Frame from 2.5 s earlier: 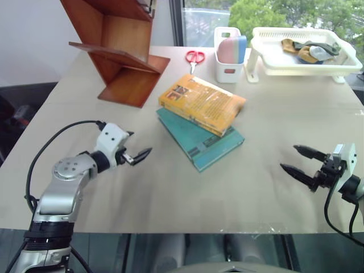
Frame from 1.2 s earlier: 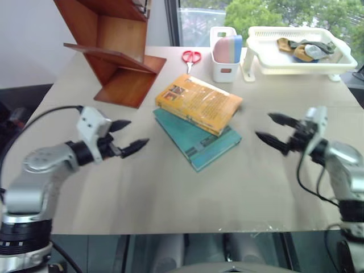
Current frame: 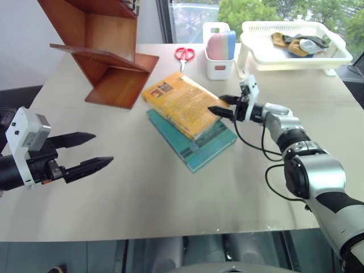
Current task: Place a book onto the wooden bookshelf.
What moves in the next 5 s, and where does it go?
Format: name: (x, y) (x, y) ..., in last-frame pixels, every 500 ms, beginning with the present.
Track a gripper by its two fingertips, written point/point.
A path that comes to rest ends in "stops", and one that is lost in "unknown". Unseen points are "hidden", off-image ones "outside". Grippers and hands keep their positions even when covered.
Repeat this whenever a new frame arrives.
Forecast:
orange book: (185, 105) (181, 106) (181, 106) (173, 110) (169, 126) (173, 128) (175, 127) (175, 127) (180, 126) stops
left gripper: (96, 136)/(114, 158) (93, 136)/(111, 158) (94, 140)/(111, 162) (94, 142)/(113, 163) (94, 142)/(113, 163) (113, 121)/(132, 144) (134, 124)/(151, 152) (142, 131)/(157, 157) (153, 157)/(167, 155) (171, 144)/(182, 133) (170, 145)/(179, 135)
right gripper: (218, 97)/(208, 108) (212, 102)/(204, 119) (216, 89)/(204, 101) (202, 102)/(191, 117) (198, 110)/(192, 130) (216, 98)/(208, 114) (264, 97)/(262, 109) (286, 118)/(286, 129) (293, 115)/(293, 127) (299, 118)/(296, 132) (300, 118)/(297, 133)

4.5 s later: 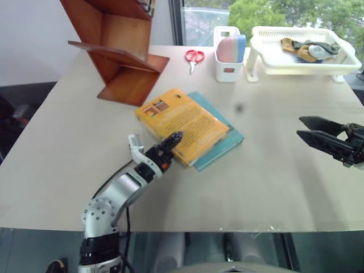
orange book: (182, 126) (181, 125) (181, 127) (181, 128) (181, 128) (193, 98) (208, 61) (210, 20) (189, 5) (153, 26) (131, 36)
left gripper: (171, 144)/(182, 133) (170, 145)/(179, 135) (172, 145)/(180, 136) (164, 138)/(167, 126) (156, 131)/(154, 115) (165, 90)/(165, 77) (174, 41)/(177, 31) (183, 1)/(185, 1) (163, 1)/(167, 8) (146, 14)/(148, 32) (135, 18)/(137, 40)
right gripper: (299, 118)/(296, 132) (300, 118)/(297, 133) (299, 117)/(296, 133) (298, 121)/(299, 139) (297, 124)/(303, 146) (297, 122)/(303, 143) (298, 119)/(304, 140) (305, 110)/(312, 129) (320, 83)/(334, 104) (320, 71)/(338, 92) (317, 70)/(333, 91)

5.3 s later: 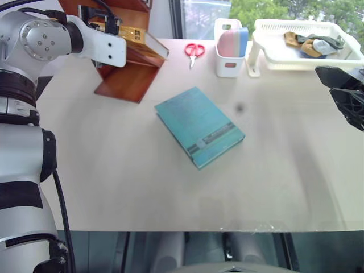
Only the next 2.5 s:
left gripper: (129, 20)/(131, 46) (96, 10)/(110, 53) (157, 39)/(179, 69) (161, 46)/(188, 63) (153, 66)/(181, 78) (150, 129)/(171, 141)
right gripper: (315, 69)/(330, 90) (316, 69)/(329, 89) (316, 65)/(328, 85) (319, 66)/(328, 86) (318, 70)/(325, 89) (294, 129)/(287, 146)

